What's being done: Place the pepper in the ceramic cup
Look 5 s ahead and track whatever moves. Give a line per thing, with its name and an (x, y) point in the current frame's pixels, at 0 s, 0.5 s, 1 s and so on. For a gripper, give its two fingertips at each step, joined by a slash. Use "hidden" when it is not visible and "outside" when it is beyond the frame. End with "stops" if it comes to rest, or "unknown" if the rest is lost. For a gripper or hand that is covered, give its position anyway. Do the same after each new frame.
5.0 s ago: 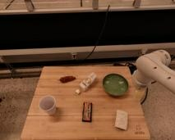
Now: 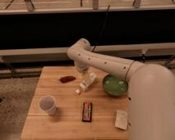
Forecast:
robot's right gripper: (88, 84)/(78, 71) (84, 84)/(75, 72) (80, 84)/(71, 73) (77, 84)/(68, 73) (74, 85)/(66, 74) (72, 86)/(64, 75) (70, 86)/(62, 75) (70, 87)/(62, 76) (70, 88)/(62, 76) (69, 89)/(62, 77) (69, 89)/(61, 77)

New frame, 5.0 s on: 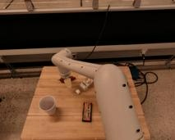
dark red pepper: (67, 79) (68, 80) (68, 80) (68, 80) (68, 80) (68, 81) (69, 81) (69, 81) stops
robot's right gripper: (69, 89)/(61, 77) (68, 90)/(61, 78) (68, 90)/(61, 78) (67, 90)/(60, 78) (67, 90)/(60, 79) (66, 91)/(60, 79) (66, 91)/(59, 79) (64, 88)/(61, 83) (62, 86)/(61, 85) (60, 85)/(60, 84) (63, 90)/(58, 82)

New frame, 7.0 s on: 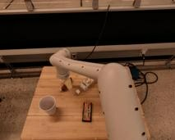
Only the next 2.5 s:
dark red pepper: (67, 84) (67, 84) (67, 84) (66, 84) (61, 82) (54, 81)
robot's right gripper: (69, 90)/(58, 80) (71, 91)/(59, 82) (70, 89)/(62, 83) (68, 86)/(66, 85) (64, 83)/(63, 83) (57, 83)/(56, 82)

